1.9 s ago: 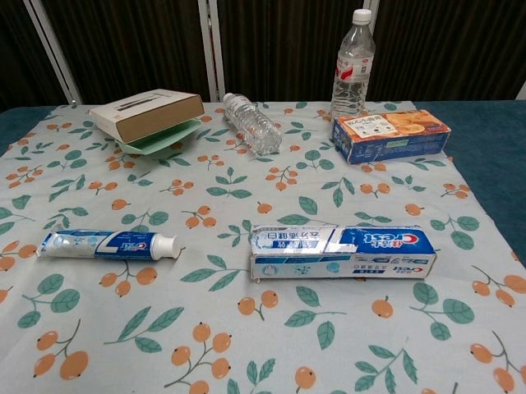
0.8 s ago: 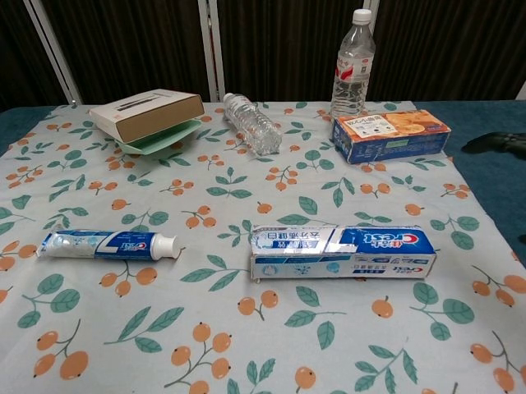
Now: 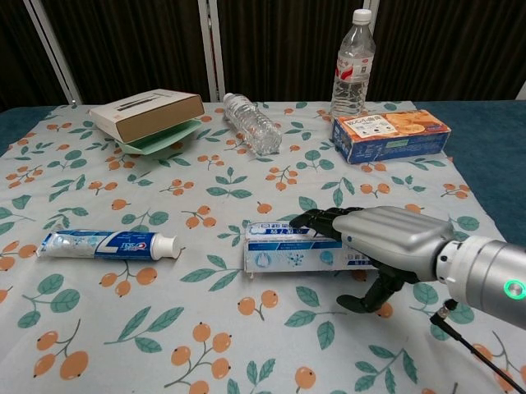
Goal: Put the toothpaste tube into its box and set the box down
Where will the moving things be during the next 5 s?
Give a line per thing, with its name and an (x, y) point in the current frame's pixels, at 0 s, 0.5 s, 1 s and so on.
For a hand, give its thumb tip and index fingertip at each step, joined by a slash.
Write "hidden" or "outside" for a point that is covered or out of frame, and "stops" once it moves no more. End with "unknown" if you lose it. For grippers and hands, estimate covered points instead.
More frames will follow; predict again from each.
blue and white toothpaste tube: (110, 245) (110, 245) (110, 245) (110, 245) (110, 245) (110, 245) (110, 245) (101, 249) (94, 225) (92, 125) (85, 68)
Crest toothpaste box: (337, 246) (337, 254) (336, 256) (344, 245) (360, 231) (376, 218) (390, 210) (409, 198) (419, 188) (409, 186) (382, 179)
left robot hand: outside outside outside outside outside (5, 241)/(56, 200) (62, 255)/(104, 220) (75, 261)/(104, 233) (73, 235)/(98, 211) (64, 134)/(88, 112) (54, 74)/(81, 54)
right robot hand: (339, 300)/(291, 223) (326, 282)/(284, 208) (325, 292)/(287, 231) (322, 265)/(296, 211) (332, 243)/(311, 192) (346, 229)/(325, 179) (359, 222)/(338, 172) (376, 211)/(356, 159) (386, 201)/(365, 149) (375, 196)/(356, 142) (342, 187)/(330, 130)

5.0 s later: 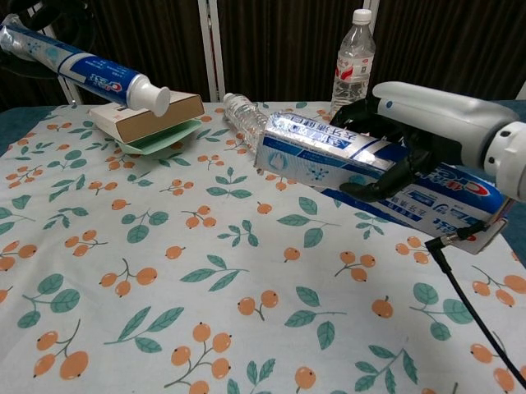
blue and white toothpaste tube: (85, 68) (118, 67) (164, 61) (187, 73) hidden hidden hidden hidden hidden hidden hidden
Crest toothpaste box: (382, 179) (374, 162) (380, 154) (385, 138) (378, 98) (380, 71) (384, 70) (376, 80) (403, 61) (437, 38) (481, 20)
left robot hand: (54, 74)/(81, 54) (87, 72)/(113, 51) (131, 69)/(156, 45) (165, 72)/(189, 48) (212, 31)/(233, 18) (240, 7)/(259, 0) outside outside outside outside outside
right robot hand: (342, 187)/(330, 130) (332, 170)/(329, 107) (338, 161)/(336, 97) (343, 143)/(342, 80) (335, 94)/(353, 38) (337, 61)/(368, 11) (341, 54)/(375, 8) (330, 60)/(364, 13) (355, 28)/(391, 2) outside outside

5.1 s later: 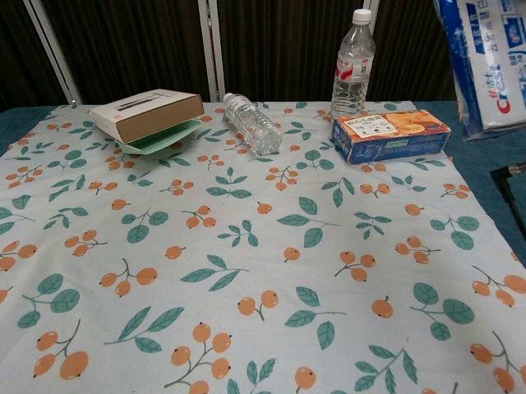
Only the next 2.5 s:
Crest toothpaste box: (490, 16) hidden hidden hidden (477, 198) (433, 283)
right robot hand: outside outside outside outside (444, 185)/(465, 126) (388, 275)/(385, 215)

